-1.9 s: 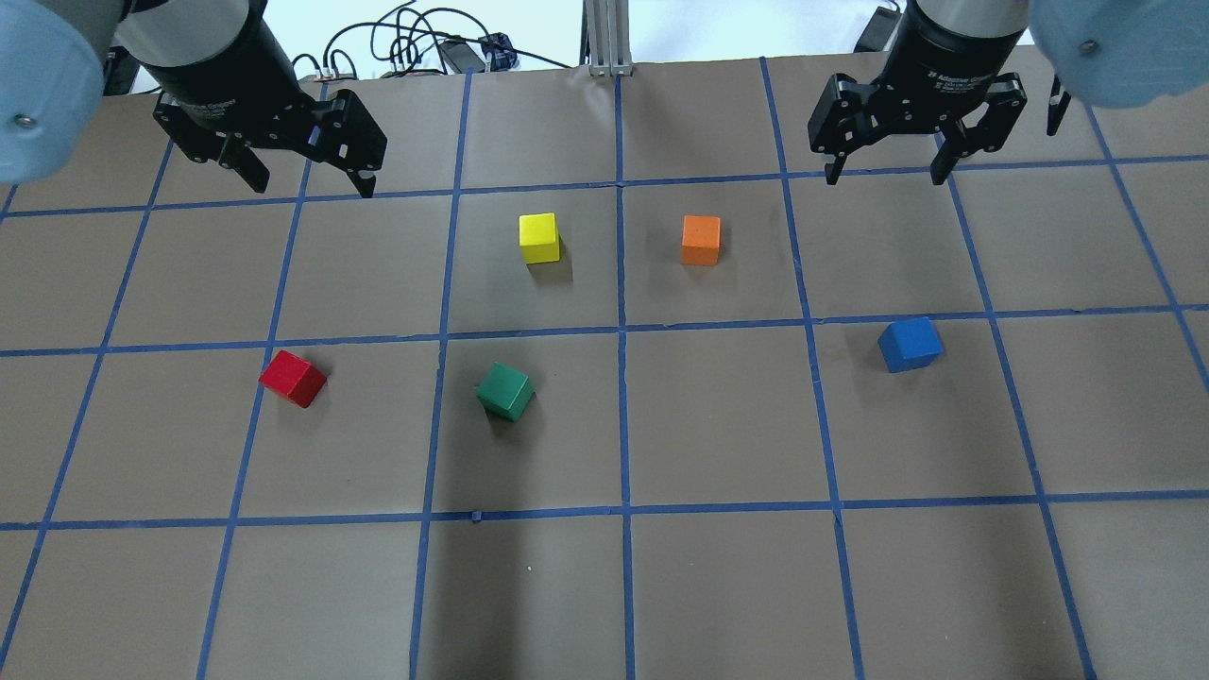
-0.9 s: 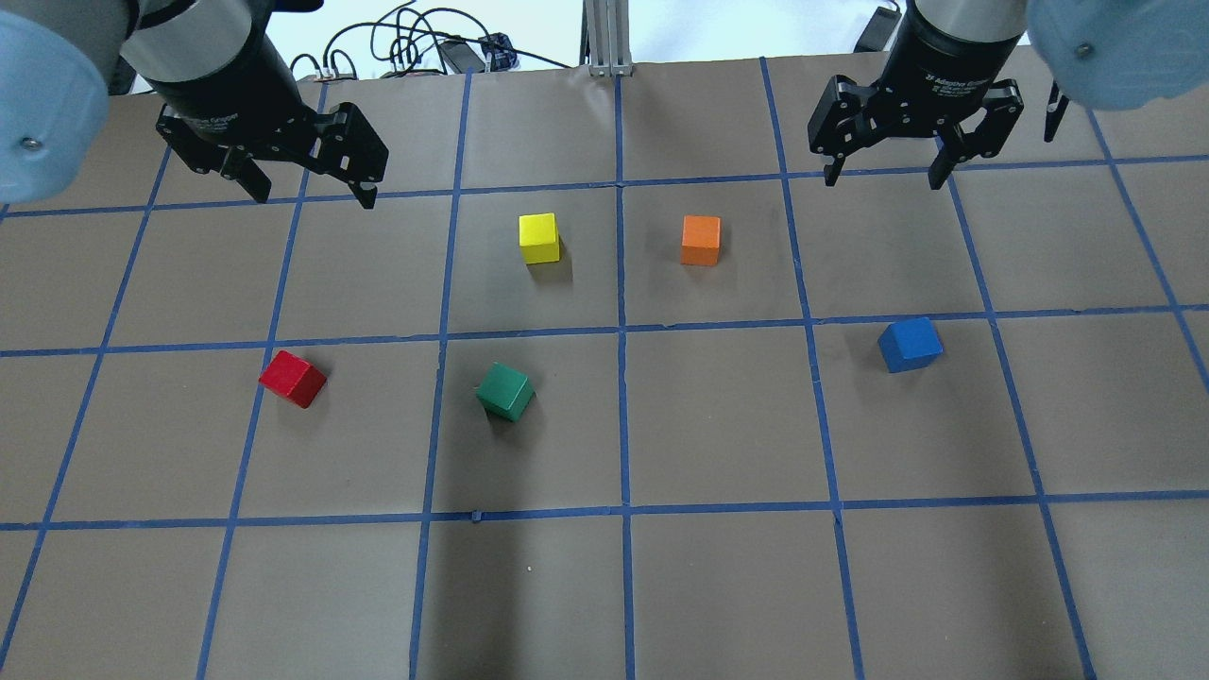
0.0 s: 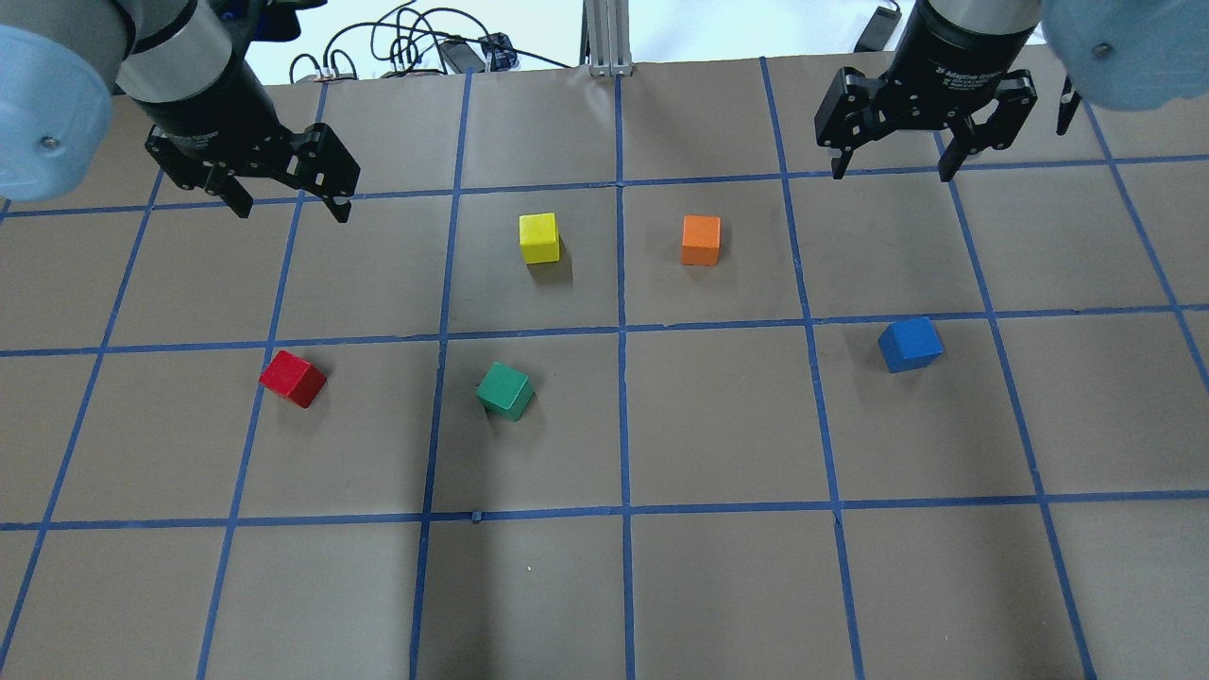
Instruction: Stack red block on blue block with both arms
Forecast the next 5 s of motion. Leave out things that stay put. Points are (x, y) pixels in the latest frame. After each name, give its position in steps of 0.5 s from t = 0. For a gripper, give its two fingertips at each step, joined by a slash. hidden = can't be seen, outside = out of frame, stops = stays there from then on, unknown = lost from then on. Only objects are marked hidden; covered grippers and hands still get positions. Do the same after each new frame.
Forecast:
red block: (293, 378) (293, 378) (293, 378) (293, 378) (291, 380) (299, 367) (389, 312) (477, 315) (565, 318) (609, 323) (618, 324)
robot's left gripper: (252, 214)/(341, 218) (239, 287)/(310, 297) (257, 339)/(313, 360) (258, 361)/(312, 382) (272, 368)/(319, 387) (291, 345)/(325, 358) (380, 303)/(418, 311) (489, 275)/(531, 276) (567, 305)/(606, 303) (591, 325)/(629, 323) (569, 293)/(635, 290)
robot's right gripper: (839, 173)/(938, 175) (841, 169)/(940, 172) (845, 175)/(945, 177) (855, 179)/(955, 179) (855, 179)/(956, 179) (865, 179)/(967, 176) (869, 177)/(972, 175) (883, 170)/(986, 167) (912, 165)/(1016, 164) (909, 169)/(1013, 169) (901, 186)/(1003, 187)

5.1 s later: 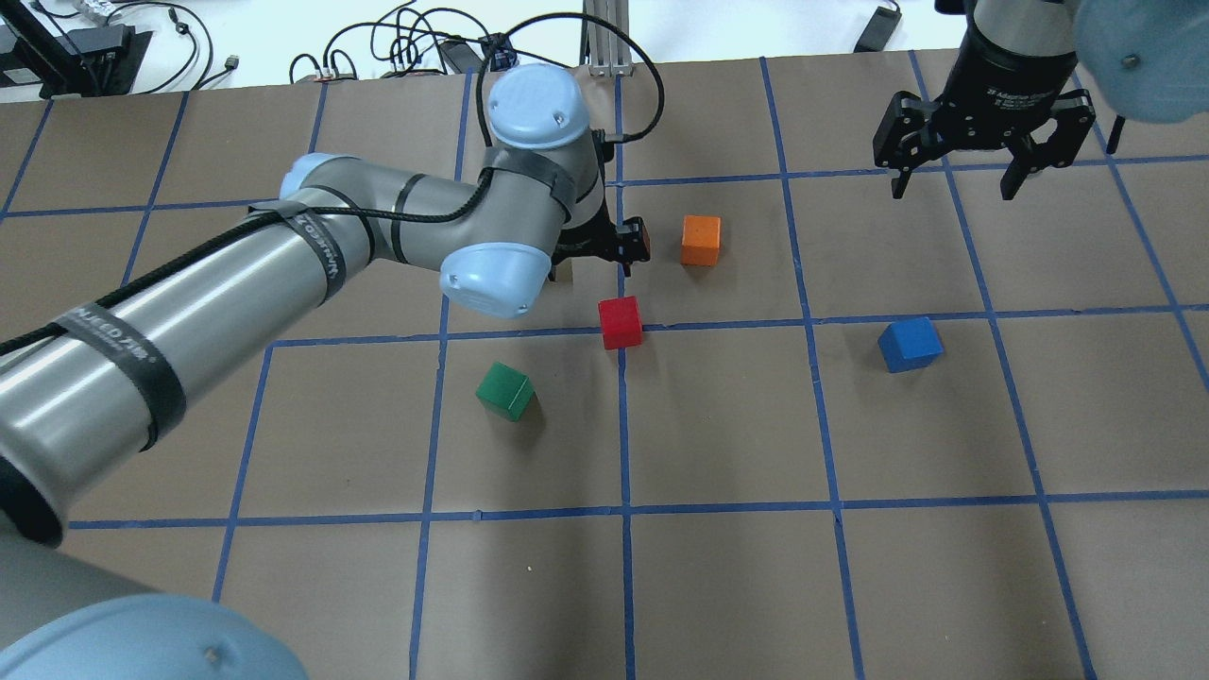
red block: (620, 323) (620, 323) (620, 323) (620, 323) (620, 323) (620, 323) (620, 323) (620, 323) (623, 321) (630, 293) (688, 257)
robot's left gripper: (553, 271)/(621, 267) (409, 203)/(487, 212) (296, 206)/(388, 220) (284, 209)/(380, 215) (277, 203)/(374, 207) stops
robot's right gripper: (900, 192)/(1000, 193) (893, 203)/(991, 205) (842, 189)/(931, 188) (737, 211)/(811, 202) (645, 242)/(713, 235) (610, 276)/(676, 271) (596, 301)/(661, 295) (588, 319)/(651, 312) (603, 332)/(649, 327) (607, 307)/(647, 303) (693, 256)/(736, 257)

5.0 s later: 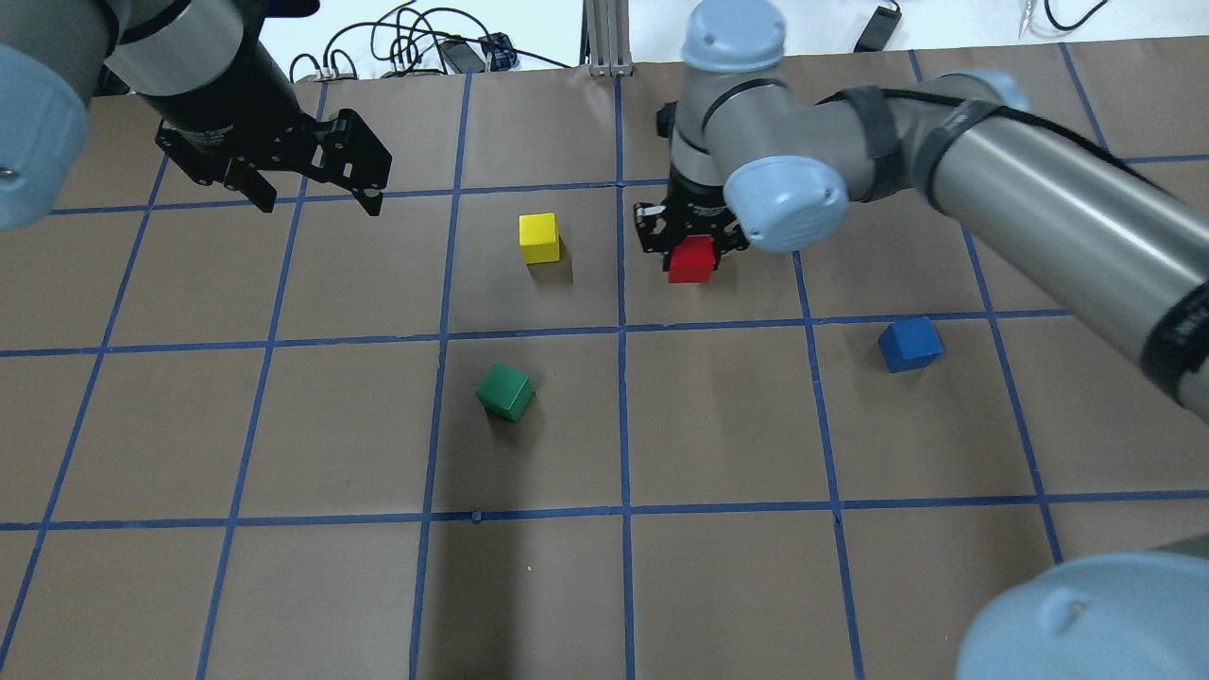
red block: (689, 257) (846, 236) (921, 277) (945, 301) (945, 311) (938, 314) (931, 317) stops
robot's right gripper: (695, 255)/(738, 256) (829, 244)/(875, 245) (896, 287)/(940, 283) (927, 309)/(968, 302) (923, 325)/(963, 317) (919, 326)/(959, 318) (909, 326)/(949, 320) (906, 328)/(946, 323) (905, 329)/(952, 323) (904, 318)/(971, 309) (926, 277)/(1005, 271)

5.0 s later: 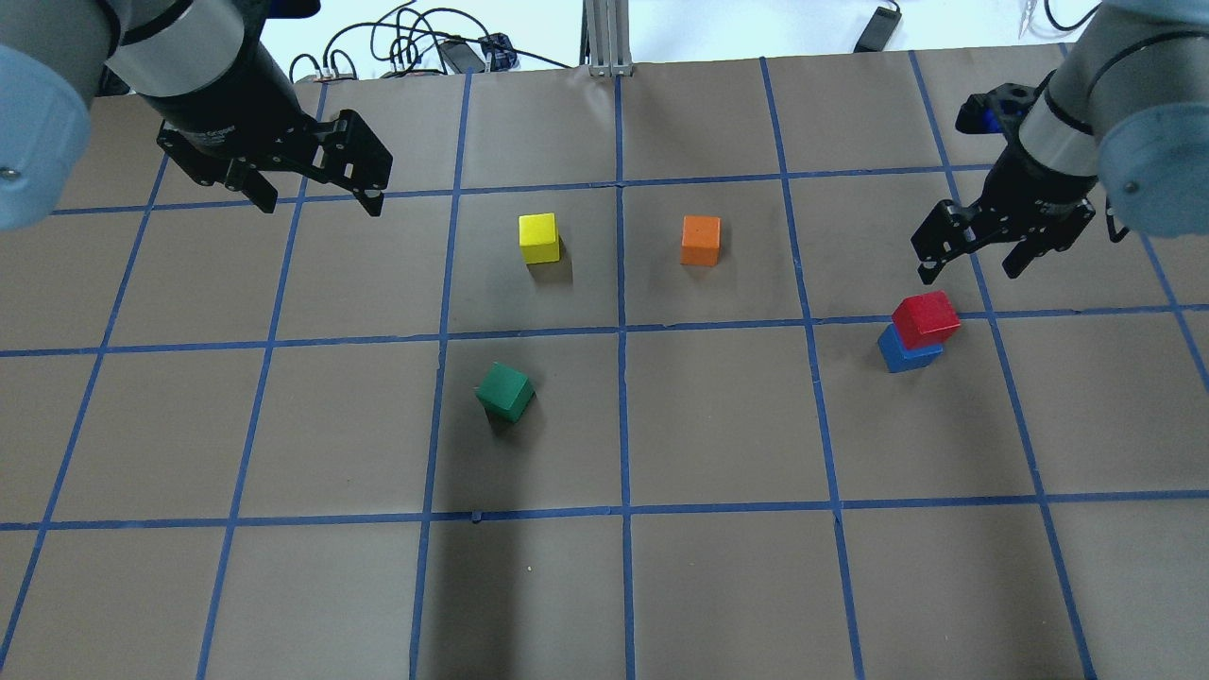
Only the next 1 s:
robot's right gripper: (926, 276)/(1005, 270) (880, 226)/(972, 227) (861, 225)/(956, 227)

